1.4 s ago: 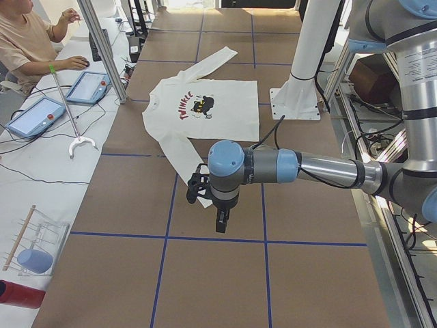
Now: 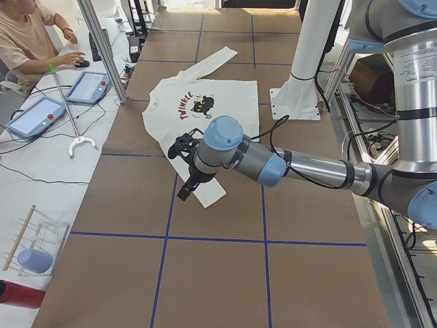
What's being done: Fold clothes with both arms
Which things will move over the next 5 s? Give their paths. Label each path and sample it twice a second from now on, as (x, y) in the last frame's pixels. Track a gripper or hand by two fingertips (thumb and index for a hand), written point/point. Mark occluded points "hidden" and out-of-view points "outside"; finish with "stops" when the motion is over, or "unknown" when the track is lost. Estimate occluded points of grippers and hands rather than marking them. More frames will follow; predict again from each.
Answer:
hand in image on the left: (79, 56)/(85, 54) (81, 57)/(87, 57) (83, 58)/(90, 60) stops
hand in image on the right: (71, 41)/(76, 43) (79, 37)/(85, 38) (87, 33)/(93, 32) (94, 32)/(100, 30) (100, 32)/(106, 30) (101, 33)/(108, 31) stops
robot's right gripper: (225, 6)/(223, 2) (223, 16)/(223, 13) (224, 36)/(224, 32) (226, 43)/(226, 40) (227, 46)/(227, 43) (226, 49)/(226, 46) (225, 49)/(225, 48) (225, 48)/(225, 48) (222, 45)/(222, 45) (205, 46)/(205, 46) (192, 52)/(192, 52)

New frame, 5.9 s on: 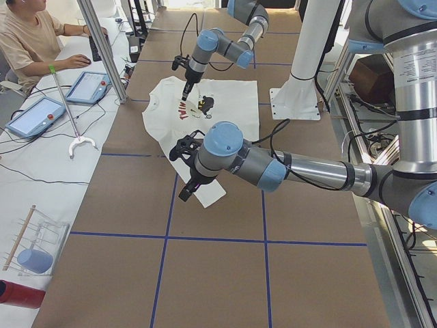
hand in image on the right: (101, 33)/(107, 33) (101, 33)/(107, 33) (99, 34)/(105, 33) (94, 35)/(99, 32) (88, 37)/(94, 32) stops
robot's left gripper: (185, 196)/(201, 177) (178, 186)/(196, 169) (170, 167)/(188, 152) (184, 155)/(202, 144) (195, 165)/(210, 153) (204, 180)/(219, 169) (210, 193)/(224, 183) (216, 196)/(227, 187) (218, 196)/(227, 189) (220, 193)/(220, 193) (212, 182)/(213, 181)
robot's right gripper: (184, 100)/(184, 100) (184, 103)/(188, 96) (184, 80)/(192, 70) (187, 55)/(193, 47) (198, 43)/(200, 35) (212, 26)/(210, 21) (218, 16)/(216, 11) stops

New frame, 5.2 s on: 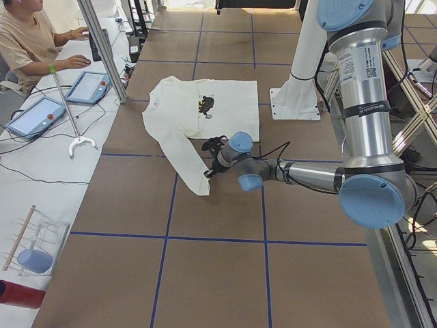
white long-sleeve shirt: (195, 118) (197, 114) (200, 110) stops
robot's left gripper: (202, 167)/(203, 167) (185, 118)/(186, 118) (185, 74)/(185, 74) (193, 71)/(193, 71) (200, 75)/(201, 72) (202, 75)/(208, 66) (202, 84)/(211, 76) (194, 93)/(207, 86) (186, 101)/(201, 95) stops
robot's right gripper: (218, 15)/(217, 10) (218, 15)/(217, 10) (217, 16)/(216, 10) (217, 15)/(216, 10) (217, 15)/(216, 10) (214, 16)/(211, 11) (208, 30)/(205, 25) (203, 50)/(203, 43) (197, 72)/(198, 62) (191, 89)/(194, 77) (194, 92)/(195, 80)

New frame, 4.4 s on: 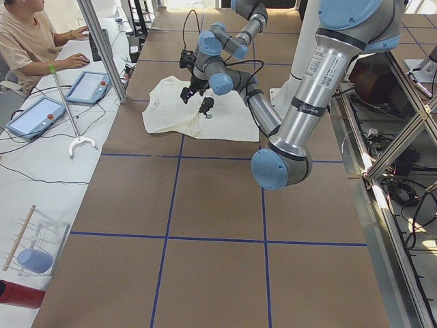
robot's left gripper: (185, 103)/(200, 96) (185, 103)/(200, 96) (185, 103)/(200, 97) (186, 103)/(200, 96) (186, 101)/(201, 94) (189, 101)/(202, 93) (205, 111)/(214, 99) (231, 124)/(234, 110) (247, 134)/(247, 125) (253, 140)/(252, 131) (255, 143)/(255, 134)
robot's right gripper: (192, 86)/(194, 75) (193, 92)/(195, 80) (196, 92)/(197, 80) (199, 88)/(199, 75) (203, 79)/(201, 67) (206, 72)/(203, 60) (221, 67)/(222, 58) (239, 68)/(243, 64) (246, 69)/(250, 65) stops

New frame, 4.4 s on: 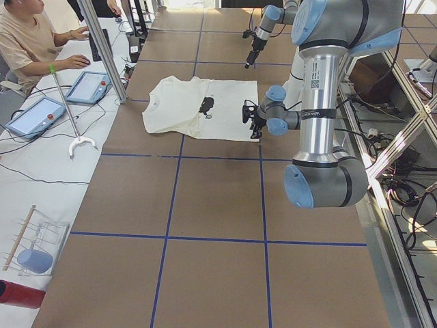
robot's left gripper: (252, 139)/(251, 130) (254, 142)/(254, 134) (255, 142)/(255, 135) (255, 139)/(255, 138) (255, 135)/(255, 135) (256, 131)/(256, 131) stops
robot's right gripper: (246, 69)/(250, 65) (246, 69)/(251, 65) (246, 69)/(251, 65) (247, 70)/(251, 66) (252, 75)/(256, 71) (253, 79)/(256, 75) (254, 81)/(256, 77) (254, 82)/(256, 79) (253, 82)/(254, 80) stops

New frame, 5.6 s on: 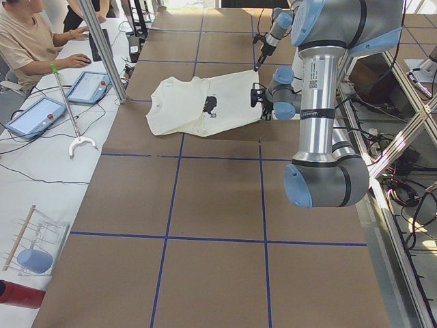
hand in image on the right: (87, 37)/(93, 31) (87, 37)/(93, 31) (87, 37)/(93, 31) (87, 37)/(93, 31) (87, 37)/(93, 31) (87, 37)/(93, 31) (87, 37)/(93, 31) (87, 37)/(93, 31) (87, 36)/(92, 30) (82, 31)/(86, 25) (79, 27)/(82, 23)
robot's left gripper: (264, 113)/(264, 113) (273, 91)/(273, 91) (234, 93)/(234, 93) (201, 102)/(201, 102) (185, 118)/(185, 118) (177, 133)/(177, 132) (176, 132)/(178, 129) (191, 133)/(199, 121) (214, 140)/(220, 127) (223, 141)/(227, 130) (224, 137)/(225, 133)
robot's right gripper: (257, 67)/(257, 67) (261, 50)/(261, 50) (237, 52)/(237, 52) (209, 56)/(210, 55) (192, 70)/(192, 70) (187, 77)/(187, 77) (185, 76)/(186, 75) (186, 73)/(190, 67) (187, 71)/(192, 64) stops

